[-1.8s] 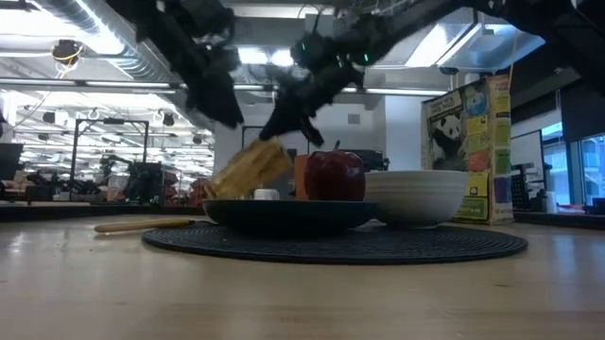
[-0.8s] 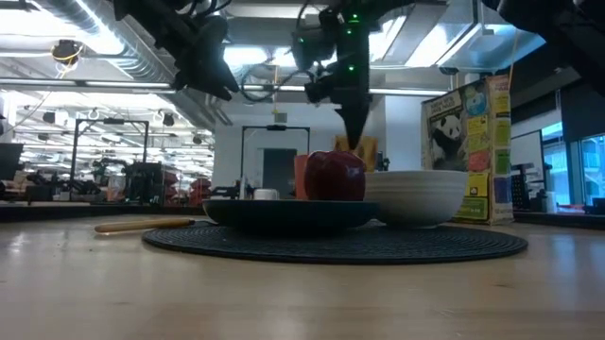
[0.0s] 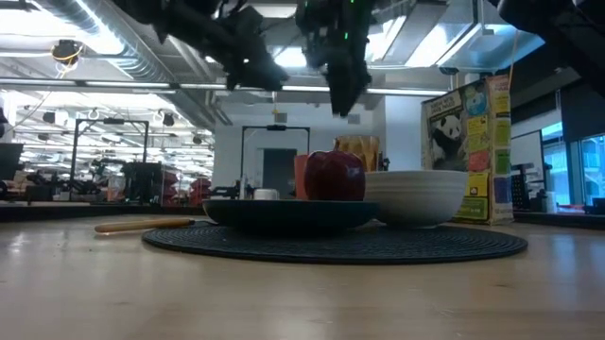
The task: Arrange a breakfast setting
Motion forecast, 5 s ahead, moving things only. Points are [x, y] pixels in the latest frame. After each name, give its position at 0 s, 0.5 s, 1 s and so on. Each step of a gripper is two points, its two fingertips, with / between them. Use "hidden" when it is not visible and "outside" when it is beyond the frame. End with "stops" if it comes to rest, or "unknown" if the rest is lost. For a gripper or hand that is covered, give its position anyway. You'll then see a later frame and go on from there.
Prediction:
wooden-handled utensil: [158, 225] [158, 225] [158, 225] [158, 225] [158, 225] [158, 225] [158, 225] [158, 225] [161, 225] [179, 226] [196, 226]
robot's left gripper: [283, 87]/[288, 79] [331, 93]/[336, 90] [338, 135]/[347, 131] [335, 143]/[339, 142] [338, 142]/[338, 142] [330, 125]/[335, 123] [218, 129]/[223, 125] [137, 202]/[140, 201] [120, 226]/[120, 226] [158, 207]/[158, 207] [147, 178]/[147, 178]
robot's right gripper: [338, 117]/[345, 118] [361, 67]/[371, 72] [364, 68]/[375, 72] [364, 68]/[375, 72] [364, 68]/[375, 72] [364, 68]/[375, 72] [378, 57]/[389, 60] [386, 26]/[397, 31] [396, 12]/[408, 17] [397, 10]/[409, 16] outside/[413, 3]

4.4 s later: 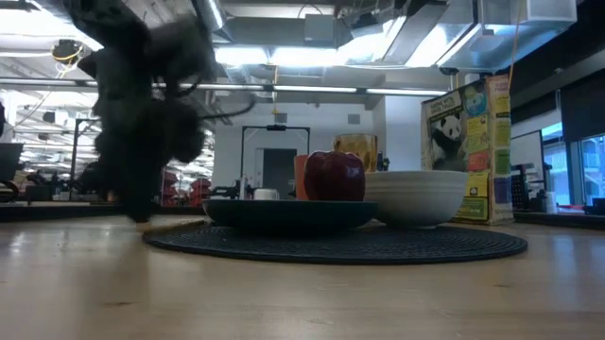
wooden-handled utensil: [176, 226] [192, 226] [209, 227] stops
robot's left gripper: [139, 227]/[139, 227] [126, 206]/[126, 206] outside outside outside [146, 58]/[146, 58] [148, 87]/[148, 87] [147, 81]/[147, 81] [149, 96]/[149, 96] stops
robot's right gripper: [397, 10]/[409, 16] [399, 7]/[410, 13] outside outside [457, 1]/[457, 1] [473, 32]/[473, 32] [475, 47]/[475, 47] [477, 70]/[477, 70] [474, 83]/[474, 83] stops

